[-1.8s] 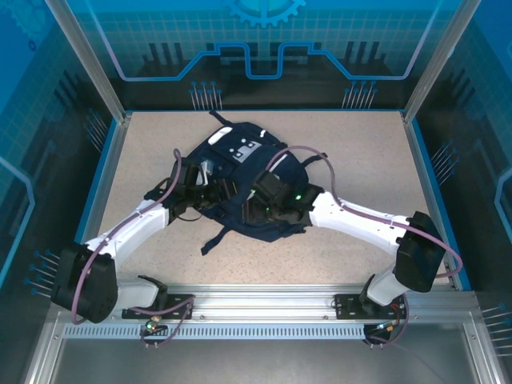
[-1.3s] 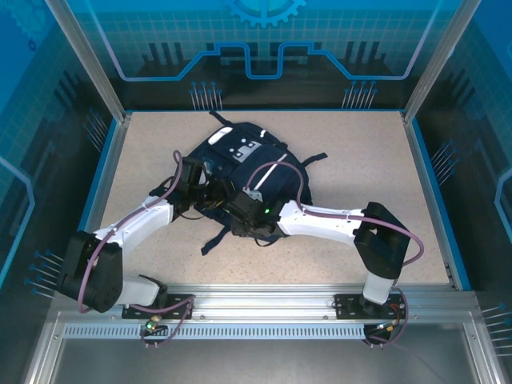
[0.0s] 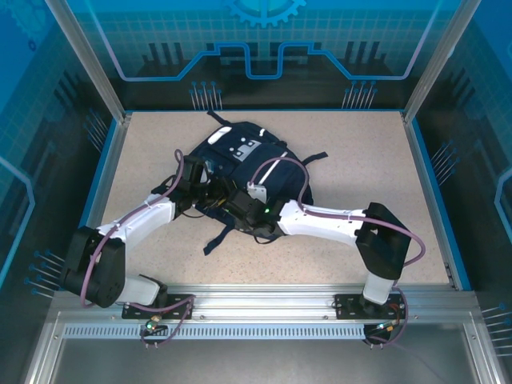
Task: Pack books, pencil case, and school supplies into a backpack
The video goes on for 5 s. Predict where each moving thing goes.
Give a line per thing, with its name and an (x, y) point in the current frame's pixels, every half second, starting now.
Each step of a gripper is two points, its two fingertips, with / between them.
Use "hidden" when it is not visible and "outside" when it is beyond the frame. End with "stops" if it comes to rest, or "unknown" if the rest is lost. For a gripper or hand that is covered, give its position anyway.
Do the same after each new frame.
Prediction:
navy blue backpack: (249, 181) (249, 180) (249, 178) (249, 176) (248, 176) (242, 176) (232, 175) stops
left gripper: (232, 183)/(227, 198) (231, 182)/(224, 198) (232, 180)/(222, 199) (232, 181)/(222, 200) (231, 184)/(222, 198) (212, 175)/(200, 192) (207, 186)/(198, 205) (208, 194)/(203, 201) stops
right gripper: (223, 205)/(227, 212) (219, 202)/(223, 208) (221, 199)/(225, 206) (223, 198)/(227, 204) (245, 201)/(251, 210) (248, 205)/(254, 217) (226, 204)/(232, 215) (226, 203)/(232, 215) (258, 186)/(262, 198) (245, 195)/(252, 207) (236, 201)/(242, 212)

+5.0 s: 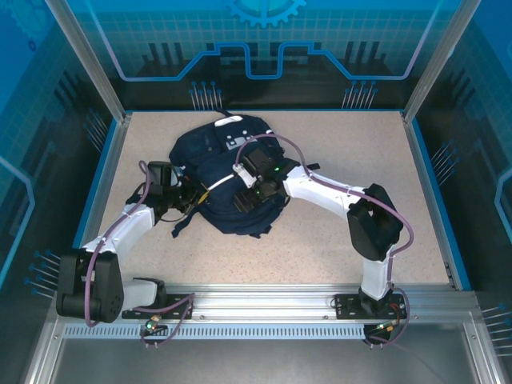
navy blue backpack: (230, 173) (230, 173) (228, 176) (225, 179) (223, 181) (224, 181) (224, 180) (224, 181) (235, 184) (256, 191) (256, 191)
left gripper: (207, 191)/(202, 198) (207, 191)/(202, 198) (203, 190)/(196, 202) (200, 188)/(189, 206) (197, 188)/(185, 209) (199, 193)/(191, 207) (201, 196)/(196, 205) (203, 196)/(198, 204) (202, 185)/(201, 193) (197, 168)/(195, 178) (183, 181)/(153, 196)
right gripper: (235, 201)/(242, 212) (239, 202)/(245, 210) (231, 203)/(238, 212) (224, 204)/(231, 214) (220, 205)/(227, 216) (229, 206)/(237, 218) (243, 200)/(250, 212) (257, 189)/(263, 199) (273, 181)/(276, 193) (303, 172)/(310, 188) (328, 182)/(363, 189)

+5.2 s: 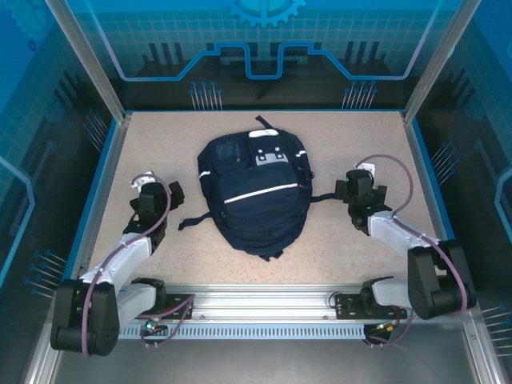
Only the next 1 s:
left gripper: (178, 186)/(136, 203) (187, 180)/(144, 190) (191, 181)/(149, 188)
right gripper: (338, 186)/(384, 190) (331, 184)/(375, 183) (330, 183)/(373, 181)

